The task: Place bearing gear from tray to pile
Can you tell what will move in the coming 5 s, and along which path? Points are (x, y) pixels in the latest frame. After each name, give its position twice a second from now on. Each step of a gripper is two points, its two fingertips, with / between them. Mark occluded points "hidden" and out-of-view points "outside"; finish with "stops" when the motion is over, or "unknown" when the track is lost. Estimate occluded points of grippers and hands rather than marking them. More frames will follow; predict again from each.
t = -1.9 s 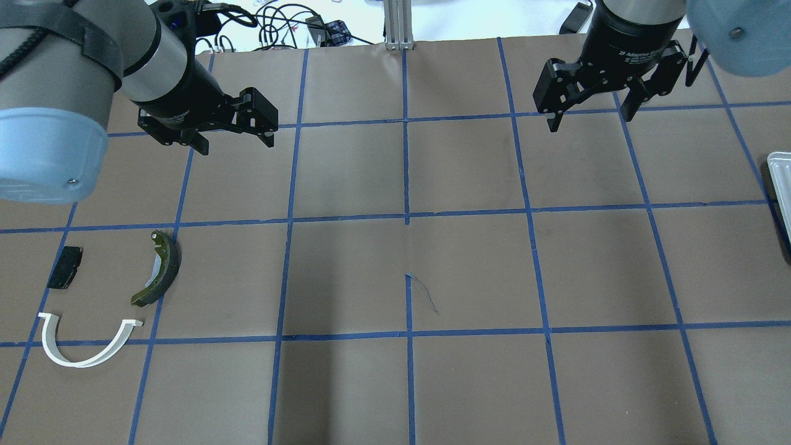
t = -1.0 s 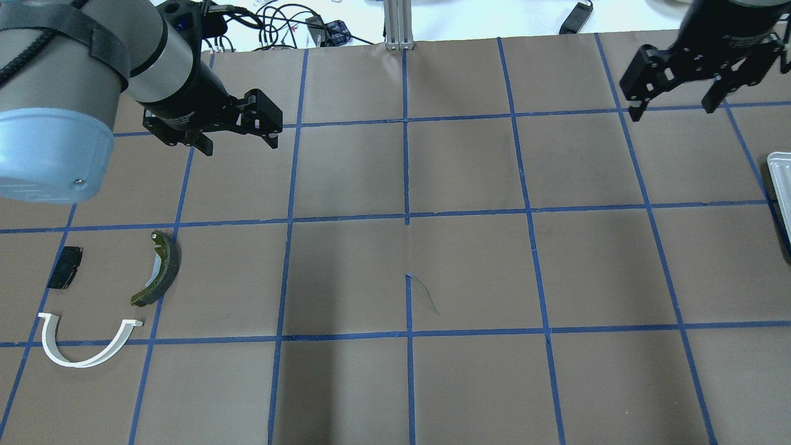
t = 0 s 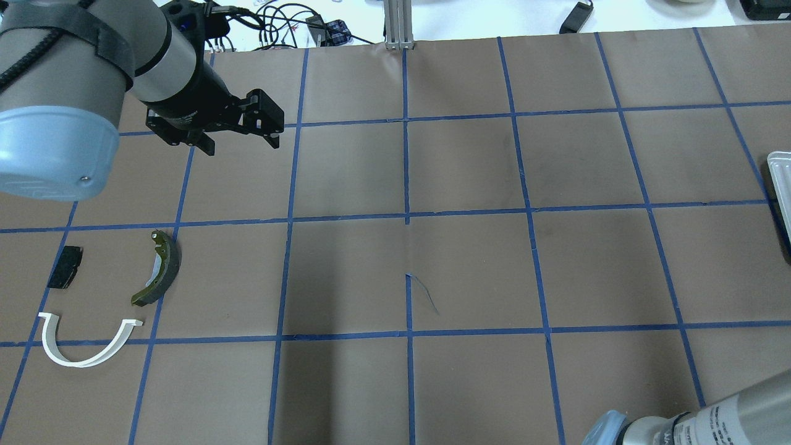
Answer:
small black bearing gear: hidden hidden hidden hidden hidden hidden hidden hidden (709, 161) (602, 182) (454, 210)
robot's left gripper: (216, 151)/(275, 143) (217, 151)/(275, 144) (216, 151)/(275, 144) (215, 151)/(274, 144) (215, 153)/(274, 146) (212, 155)/(271, 148) (211, 150)/(270, 143) (205, 149)/(265, 143) (200, 149)/(261, 143) stops
robot's right gripper: outside outside outside outside outside outside outside outside (740, 166)/(751, 164) (595, 169)/(608, 168) (442, 204)/(454, 206)

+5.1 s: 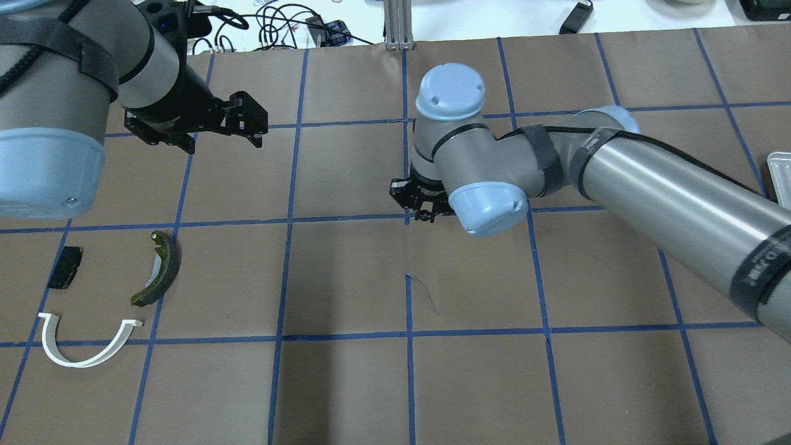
small black bearing gear: (424, 216) (407, 230) (389, 243) (381, 250) (381, 250) (381, 250) (381, 250) (381, 250) (381, 250) (377, 246) (359, 221)
robot's left gripper: (197, 148)/(258, 142) (198, 152)/(259, 146) (212, 164)/(271, 157) (263, 189)/(318, 181) (339, 217)/(388, 207) (360, 239)/(405, 232) (357, 245)/(401, 240) (360, 249)/(401, 245) (361, 249)/(400, 245) (372, 249)/(389, 248) (360, 227)/(372, 226)
robot's right gripper: (421, 216)/(434, 218) (383, 241)/(396, 245) (454, 171)/(499, 179) (647, 151)/(694, 148) (784, 179)/outside outside outside outside outside outside (702, 175)/(713, 173)

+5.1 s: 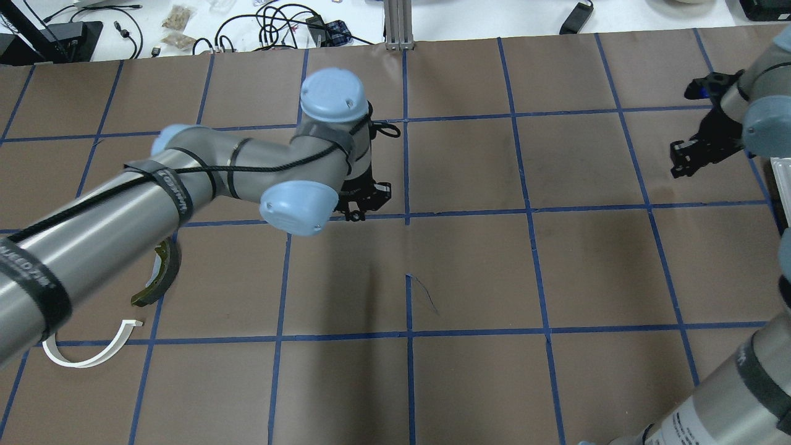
small black bearing gear: (355, 216) (209, 205) (133, 230) (119, 259) (118, 269) (117, 271) hidden hidden hidden hidden hidden
small black bearing gear: (680, 172) (531, 185) (411, 225) (351, 249) (350, 250) (350, 250) (350, 250) (350, 250) (350, 250) (350, 250) (340, 242)
robot's left gripper: (349, 218)/(360, 217) (208, 203)/(221, 205) (113, 229)/(126, 232) (115, 257)/(126, 258) (101, 254)/(133, 257) (158, 214)/(205, 216) (290, 228)/(337, 221) (327, 255)/(371, 248) (332, 251)/(374, 244) (335, 252)/(368, 247) (343, 250)/(354, 248)
robot's right gripper: (677, 174)/(688, 173) (530, 185)/(542, 185) (403, 222)/(414, 224) (348, 245)/(361, 247) (420, 156)/(465, 157) (533, 90)/(598, 87) (523, 113)/(593, 106) (533, 142)/(598, 137) (541, 149)/(604, 147) (542, 147)/(605, 145) (549, 147)/(613, 143)

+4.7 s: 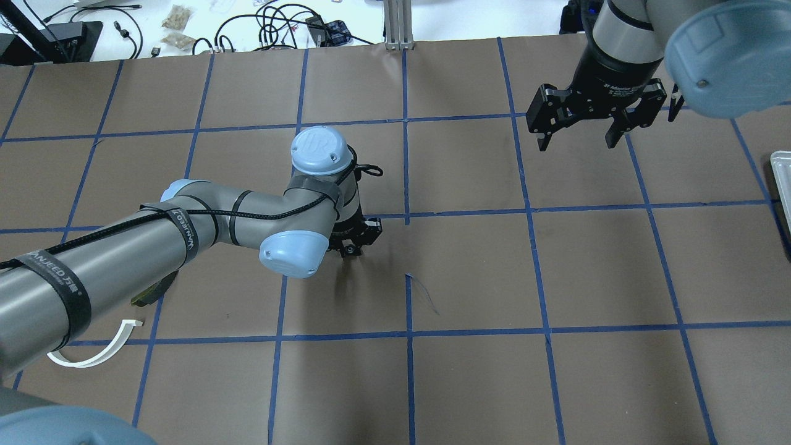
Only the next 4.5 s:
small black bearing gear: (350, 250) (334, 237) (238, 227) (174, 234) (147, 257) (131, 273) stops
robot's left gripper: (342, 253)/(361, 250) (334, 242)/(345, 240) (240, 224)/(253, 224) (138, 238)/(151, 238) (118, 267)/(130, 267) (120, 273)/(132, 274) (104, 258)/(137, 260) (111, 178)/(166, 185) (172, 156)/(236, 156) (198, 160)/(259, 158)

